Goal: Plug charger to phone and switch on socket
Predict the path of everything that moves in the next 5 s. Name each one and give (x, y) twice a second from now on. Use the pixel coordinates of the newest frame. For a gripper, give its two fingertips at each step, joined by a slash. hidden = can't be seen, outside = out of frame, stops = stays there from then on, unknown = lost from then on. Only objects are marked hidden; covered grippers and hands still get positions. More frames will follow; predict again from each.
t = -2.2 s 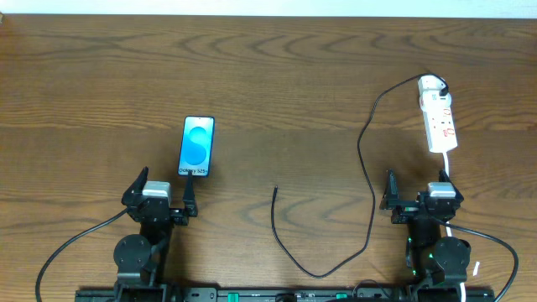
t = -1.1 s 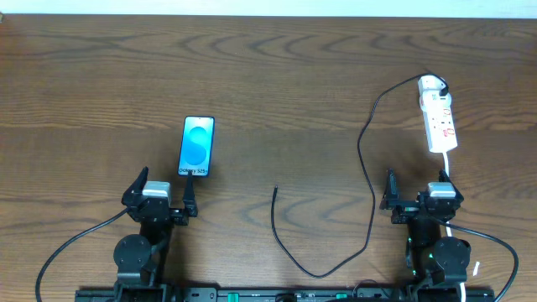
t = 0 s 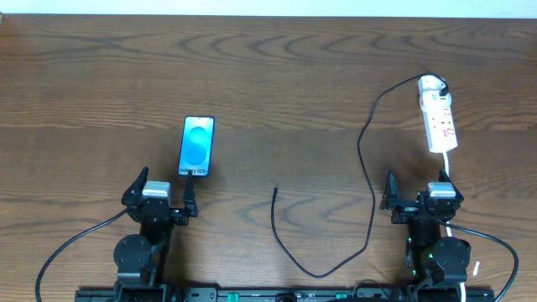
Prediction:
robot's left gripper: (146, 169)/(187, 174) (146, 169)/(187, 174) (146, 169)/(187, 174) (146, 169)/(187, 174) (148, 169)/(189, 175) (140, 165)/(183, 171) (140, 148)/(183, 155) (140, 130)/(184, 138) (146, 126)/(188, 133) (149, 122)/(189, 131) (152, 122)/(191, 130)

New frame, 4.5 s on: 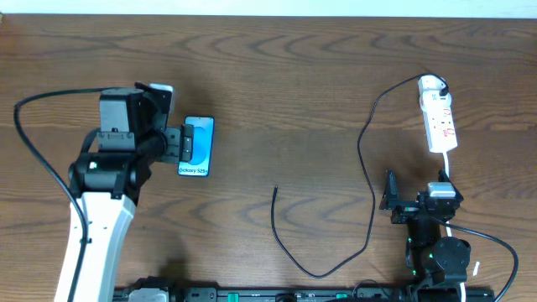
robot's left gripper: (149, 122)/(189, 131) (152, 122)/(191, 130) (157, 125)/(194, 132) (164, 132)/(199, 138) (165, 130)/(200, 136) (166, 125)/(201, 130) (167, 128)/(201, 133) (167, 127)/(201, 132) stops

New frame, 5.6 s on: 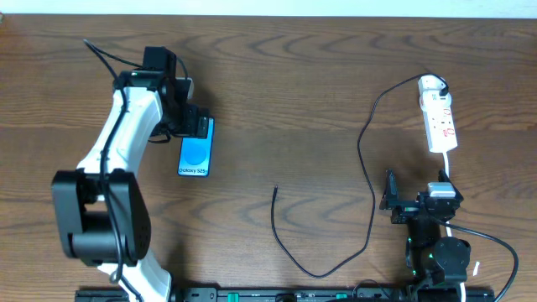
robot's left gripper: (168, 127)/(206, 131) (173, 134)/(210, 137) (174, 134)/(210, 137) (178, 132)/(214, 136) (182, 130)/(218, 135) (181, 135)/(217, 139) (179, 136)/(215, 140) (178, 137)/(214, 141) (179, 141)/(215, 146) stops

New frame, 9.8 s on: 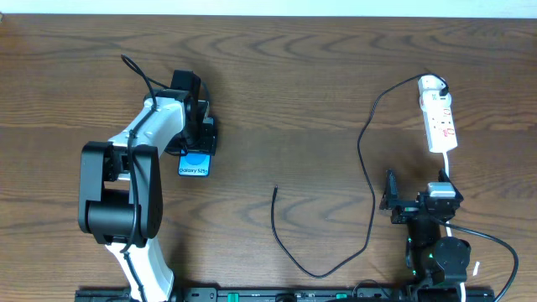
blue-screen smartphone: (196, 146) (196, 145) (194, 135) (239, 117) (257, 104) (260, 105) stops
robot's left gripper: (186, 147)/(212, 151) (186, 147)/(212, 151) (182, 135)/(210, 140) (232, 126)/(253, 125) (255, 110)/(267, 92) (261, 117)/(266, 85) (262, 119)/(265, 85) stops

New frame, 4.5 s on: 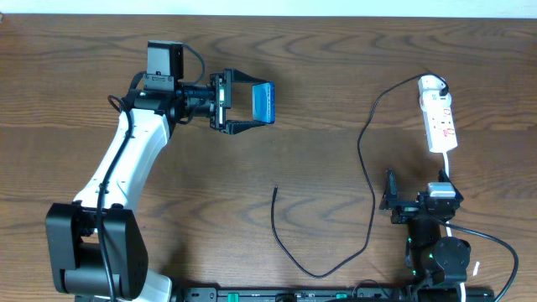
blue-screen smartphone: (263, 102) (263, 102) (263, 102) (263, 102) (263, 102) (263, 102) (263, 104) (264, 105) (260, 104) (251, 98) (246, 94)
robot's left gripper: (265, 121)/(266, 85) (265, 121)/(267, 86) (265, 121)/(267, 86) (265, 121)/(267, 86) (265, 121)/(267, 86) (264, 121)/(267, 86) (264, 121)/(267, 86) (265, 122)/(268, 87) (262, 118)/(267, 86) (247, 108)/(258, 82) (242, 105)/(255, 82)

